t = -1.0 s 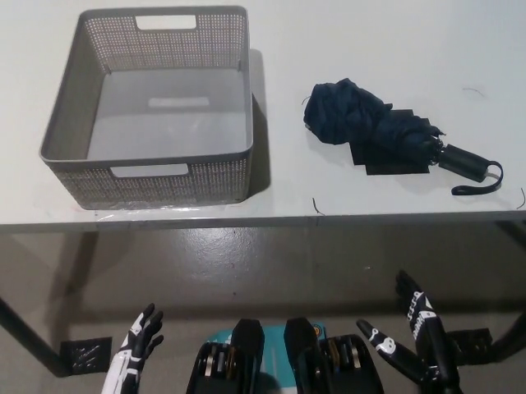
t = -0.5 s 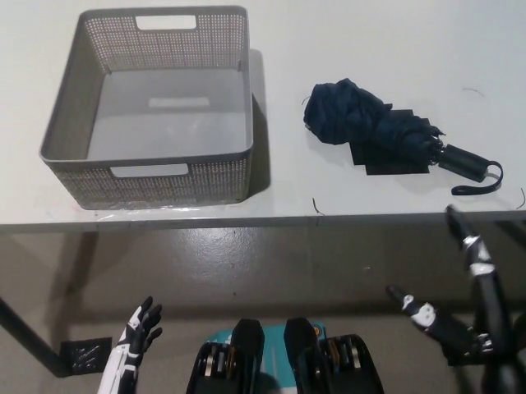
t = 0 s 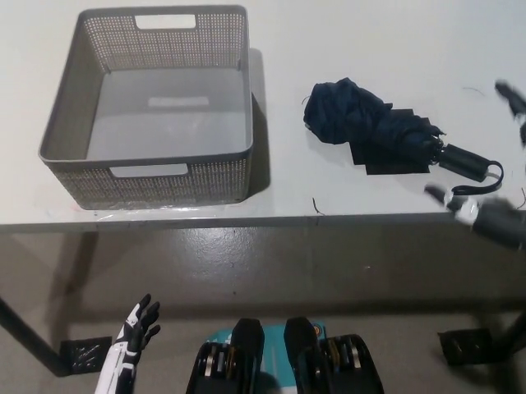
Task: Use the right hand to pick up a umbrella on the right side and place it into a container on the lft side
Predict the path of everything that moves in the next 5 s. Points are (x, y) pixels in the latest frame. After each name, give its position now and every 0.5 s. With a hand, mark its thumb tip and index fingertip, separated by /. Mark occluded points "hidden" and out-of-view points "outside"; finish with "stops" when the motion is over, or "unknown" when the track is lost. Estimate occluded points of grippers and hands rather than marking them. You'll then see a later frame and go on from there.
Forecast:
navy folded umbrella: (390, 131) (390, 131) (390, 131) (390, 131) (390, 131) (390, 131) (389, 132) (389, 134) (390, 135) (394, 117) (386, 74)
left robot hand: (139, 313)/(149, 295) (137, 314)/(147, 295) (138, 315)/(148, 298) (139, 320)/(149, 302) (141, 333)/(151, 314) (144, 340)/(155, 322) (148, 346)/(160, 328) (150, 349)/(162, 331) (149, 353)/(160, 336) (149, 352)/(160, 335) (145, 350)/(157, 333)
right robot hand: (426, 189)/(497, 84) (424, 80)/(487, 0) (373, 55)/(407, 0) (358, 80)/(376, 18) (376, 113)/(393, 57) (377, 120)/(394, 63) (369, 144)/(390, 90) (363, 167)/(386, 111) (368, 164)/(389, 113) (386, 141)/(398, 97) (373, 97)/(393, 54)

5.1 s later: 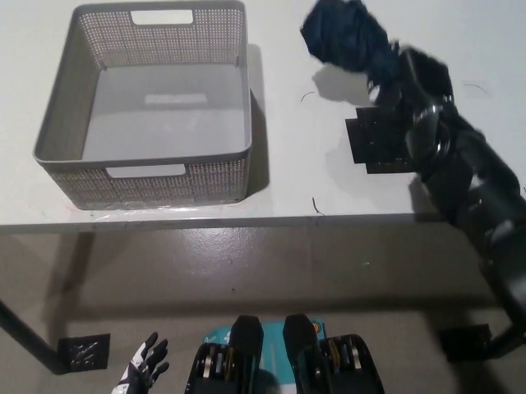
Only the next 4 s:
navy folded umbrella: (384, 65) (378, 2) hidden (150, 24) (172, 68) (183, 107) (189, 113) stops
left robot hand: (145, 350)/(156, 332) (142, 358)/(153, 340) (149, 369)/(161, 352) (172, 373)/(185, 358) (201, 377)/(217, 363) (226, 378)/(244, 366) (230, 380)/(248, 367) (227, 382)/(243, 368) (193, 373)/(209, 357)
right robot hand: (371, 88)/(392, 46) (323, 10)/(342, 0) (205, 8)/(219, 0) (128, 32)/(142, 0) (157, 62)/(178, 0) (215, 66)/(246, 0) (250, 17)/(298, 0) (330, 127)/(377, 62) (398, 325)/(450, 251)

